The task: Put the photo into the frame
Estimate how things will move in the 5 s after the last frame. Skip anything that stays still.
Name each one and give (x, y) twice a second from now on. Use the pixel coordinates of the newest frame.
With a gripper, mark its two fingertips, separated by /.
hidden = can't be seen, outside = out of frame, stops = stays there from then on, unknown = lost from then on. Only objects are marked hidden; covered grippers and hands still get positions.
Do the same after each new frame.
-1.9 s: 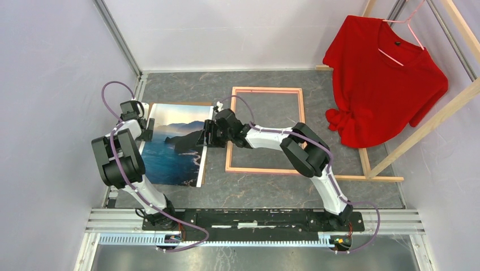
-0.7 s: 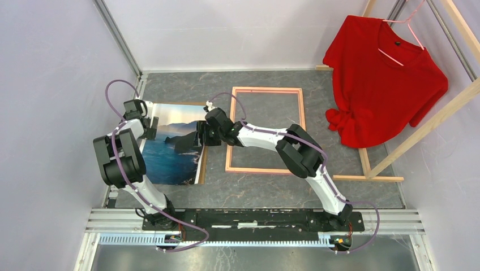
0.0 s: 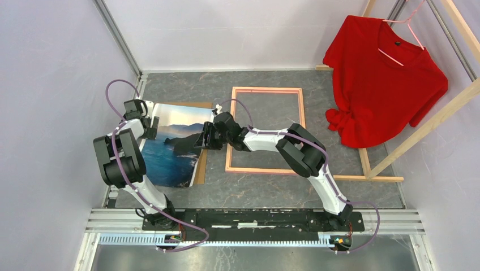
seascape photo: (174, 146) (175, 148) (175, 149) (175, 149) (175, 149) (175, 148) (176, 140) (207, 76) (238, 83) (257, 135) (261, 134)
robot's left gripper: (132, 135)/(151, 138) (132, 135)/(151, 137) (134, 134)/(152, 137) (136, 134)/(154, 137) (137, 135)/(155, 137) (137, 135)/(155, 138) (138, 136)/(157, 139) (138, 134)/(157, 137) (140, 135)/(159, 137) stops
robot's right gripper: (195, 146)/(203, 147) (198, 153)/(205, 155) (196, 180)/(207, 182) (184, 191)/(195, 193) (182, 186)/(192, 188) (182, 180)/(187, 181) (189, 174)/(189, 174) (246, 96)/(246, 96) (279, 129)/(279, 129) (263, 177)/(263, 177) (246, 164)/(246, 164)

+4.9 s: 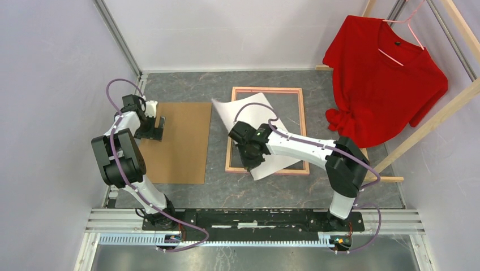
seascape photo: (259, 135) (268, 128) (273, 126) (274, 127) (270, 129) stops
robot's left gripper: (142, 138)/(161, 140) (142, 138)/(161, 140) (141, 138)/(160, 140) (141, 138)/(160, 140) (141, 138)/(160, 140) (140, 138)/(159, 140) (115, 136)/(135, 136) (119, 140)/(138, 140) (128, 136)/(147, 138) (129, 135)/(147, 138) (141, 130)/(159, 136)
robot's right gripper: (248, 169)/(248, 169) (241, 157)/(241, 157) (244, 150)/(244, 150) (245, 155)/(245, 155) (237, 156)/(248, 156) (227, 153)/(246, 152) (202, 144)/(220, 143) (200, 149)/(217, 148) (196, 144)/(213, 146) (199, 137)/(211, 144) (203, 134)/(212, 141)

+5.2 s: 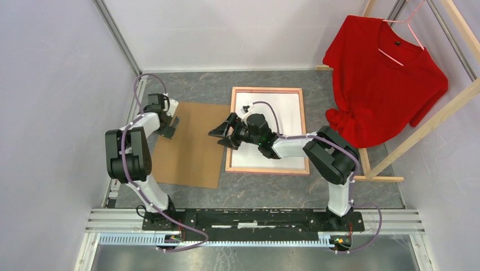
brown backing board: (191, 144) (190, 144) (190, 144) (190, 144) (190, 144) (190, 142) (196, 140) (210, 139) (214, 139) stops
robot's left gripper: (151, 130)/(168, 136) (158, 130)/(174, 137) (128, 134)/(147, 137) (134, 139)/(153, 142) (141, 135)/(159, 139) (141, 132)/(159, 137) (149, 128)/(166, 134) (164, 125)/(180, 133) stops
robot's right gripper: (210, 133)/(218, 141) (218, 129)/(229, 135) (199, 146)/(215, 145) (210, 149)/(227, 148) (211, 148)/(228, 148) (207, 143)/(223, 146) (212, 138)/(228, 142) (230, 138)/(245, 144) (240, 140)/(255, 144) (238, 139)/(250, 143) (239, 142)/(249, 146)

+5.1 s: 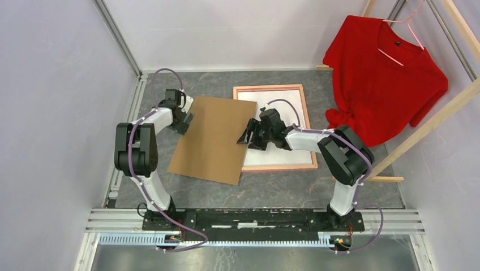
brown backing board: (214, 139) (213, 137) (213, 134) (212, 114) (209, 96) (205, 103) (201, 103) (206, 102) (203, 109) (202, 113) (221, 86)
robot's left gripper: (165, 125)/(181, 133) (165, 125)/(181, 132) (167, 126)/(183, 133) (175, 116)/(191, 125) (179, 115)/(189, 138) (184, 115)/(189, 133) (186, 118)/(186, 120) (186, 114)/(186, 114) (187, 123)/(187, 123) (186, 120)/(186, 120) (161, 60)/(183, 81)
robot's right gripper: (238, 142)/(249, 146) (238, 141)/(244, 144) (232, 132)/(233, 133) (232, 122)/(232, 122) (231, 91)/(231, 91) (225, 103)/(225, 103) (221, 99)/(228, 108) (249, 120)/(257, 99) (235, 124)/(236, 104) (228, 114)/(228, 114) (231, 81)/(231, 81)

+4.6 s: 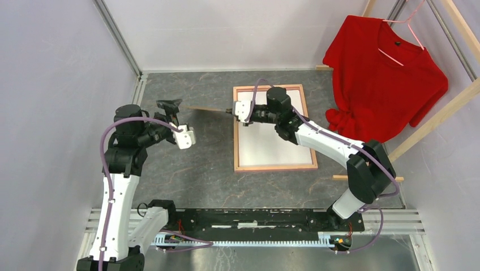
brown backing board: (204, 109) (228, 77) (251, 104) (272, 116) (277, 121) (276, 120) (273, 119) (273, 119) (273, 120) (271, 123) (267, 124)
robot's left gripper: (182, 101)/(188, 122) (156, 52)/(180, 71) (166, 77)/(186, 91) (190, 108)/(205, 121) (194, 114)/(207, 127) (195, 117)/(207, 130) (194, 118)/(206, 131) stops
robot's right gripper: (227, 110)/(227, 110) (244, 62)/(244, 62) (272, 80)/(272, 80) (297, 93)/(297, 93) (297, 101)/(297, 101) (295, 97)/(295, 97) (291, 96)/(291, 96) (291, 97)/(291, 97) (292, 98)/(292, 98) (293, 102)/(293, 102) (288, 103)/(288, 103)

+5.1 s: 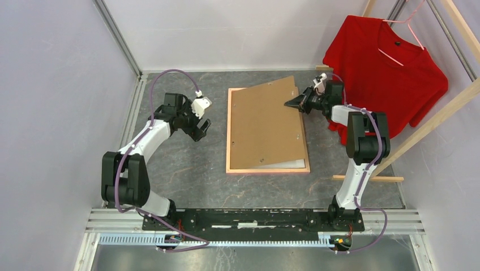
seascape photo: (267, 130) (255, 136) hidden hidden hidden hidden hidden hidden hidden hidden hidden
brown backing board: (265, 124) (254, 134) (252, 138) stops
wooden picture frame: (267, 130) (254, 137) stops
robot's left gripper: (193, 121)/(205, 134) (191, 122)/(204, 135) (189, 123)/(202, 136) (189, 124)/(202, 137) (197, 129)/(209, 140) (206, 136)/(213, 142) stops
robot's right gripper: (285, 105)/(285, 105) (267, 115)/(277, 121) (268, 116)/(284, 120) (274, 99)/(290, 102) (269, 103)/(282, 105) (228, 145)/(237, 141) (219, 153)/(223, 150) (218, 154)/(222, 151) stops

